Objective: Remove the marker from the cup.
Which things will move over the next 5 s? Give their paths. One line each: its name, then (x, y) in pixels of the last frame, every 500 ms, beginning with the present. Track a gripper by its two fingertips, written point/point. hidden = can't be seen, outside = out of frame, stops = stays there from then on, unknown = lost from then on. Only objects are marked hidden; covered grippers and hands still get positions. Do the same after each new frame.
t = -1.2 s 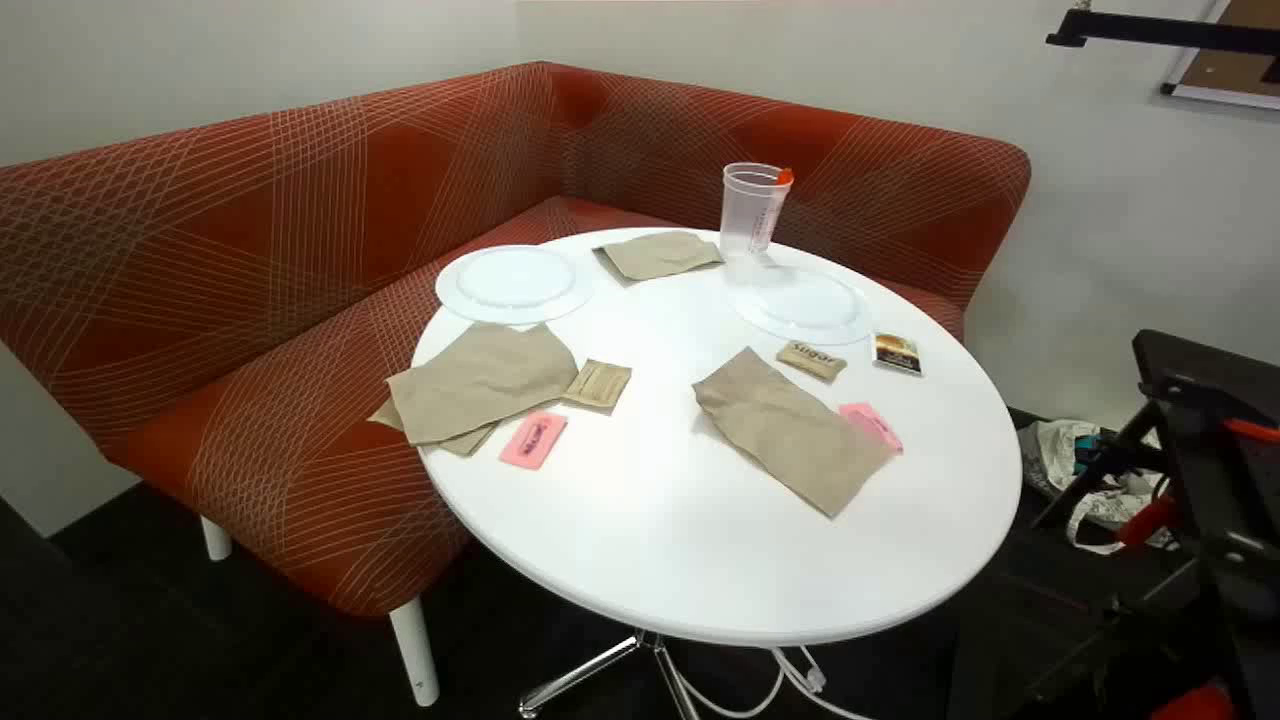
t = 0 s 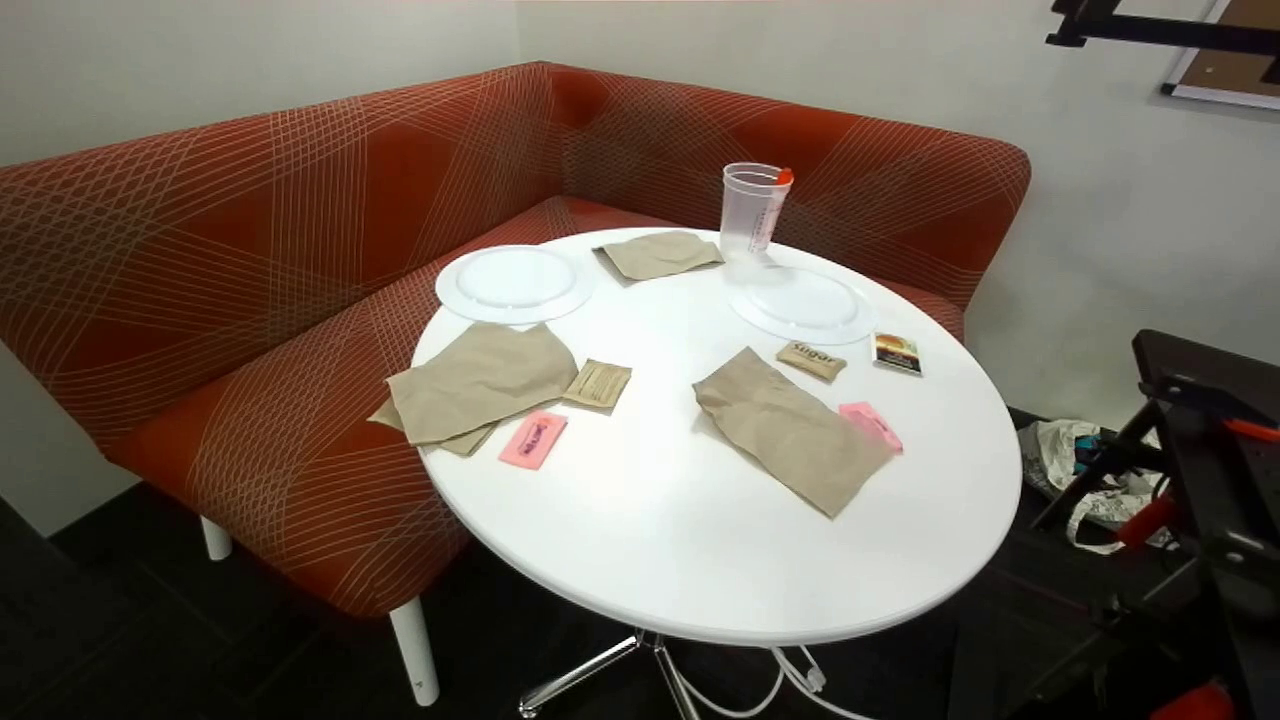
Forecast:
red and white marker: (770, 218) (770, 218) (770, 218) (770, 218) (770, 218) (770, 218) (769, 218) (765, 219) (761, 215) (758, 186) (786, 125)
gripper: (1058, 10)/(1083, 21) (939, 66)/(948, 90) (876, 109)/(881, 136) (845, 123)/(847, 150) (815, 130)/(817, 157) (799, 143)/(798, 168) (789, 152)/(785, 174) (783, 164)/(778, 181) (776, 167)/(774, 173) (766, 149)/(765, 155) (794, 74)/(793, 79)

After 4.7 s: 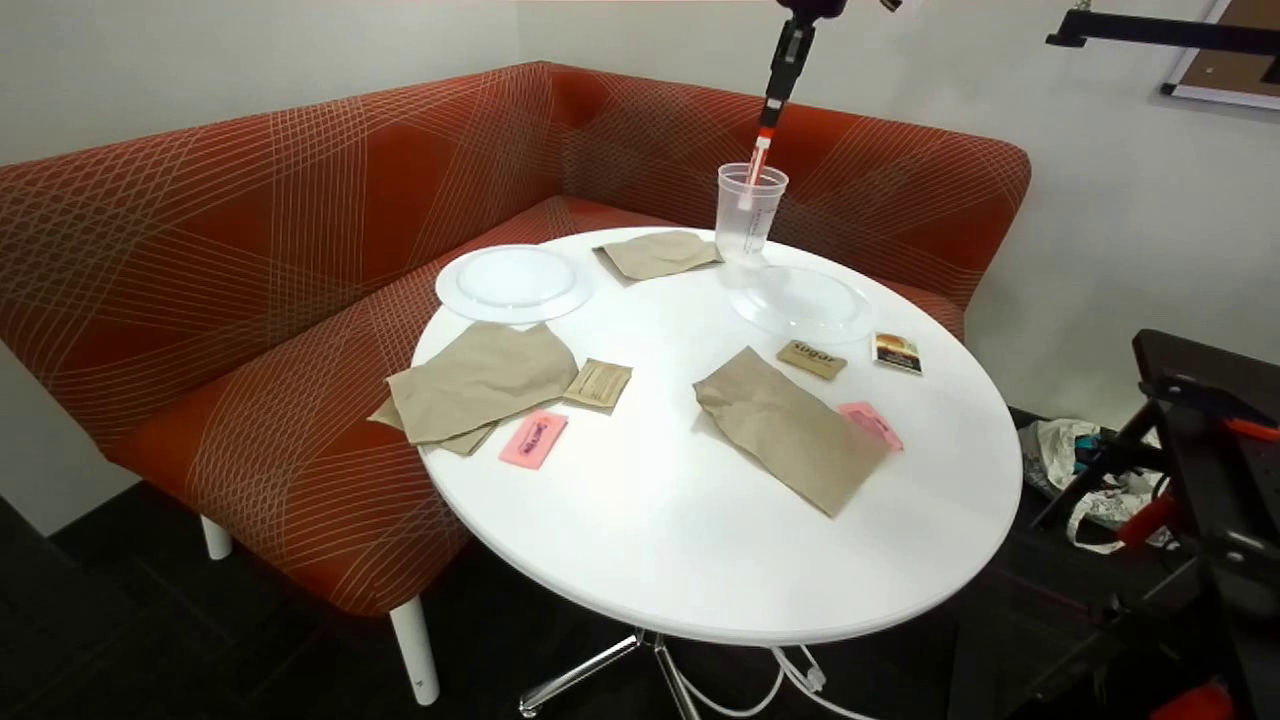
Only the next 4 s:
red and white marker: (756, 162) (812, 93) (810, 135) (804, 185) (794, 232) (764, 262) (734, 292) (720, 318) (719, 327)
gripper: (769, 116)/(768, 122) (827, 35)/(827, 41) (850, 33)/(853, 37) (827, 120)/(832, 124) (796, 181)/(801, 185) (753, 225)/(758, 229) (727, 244)/(733, 252) (710, 217)/(729, 243) (745, 160)/(774, 197)

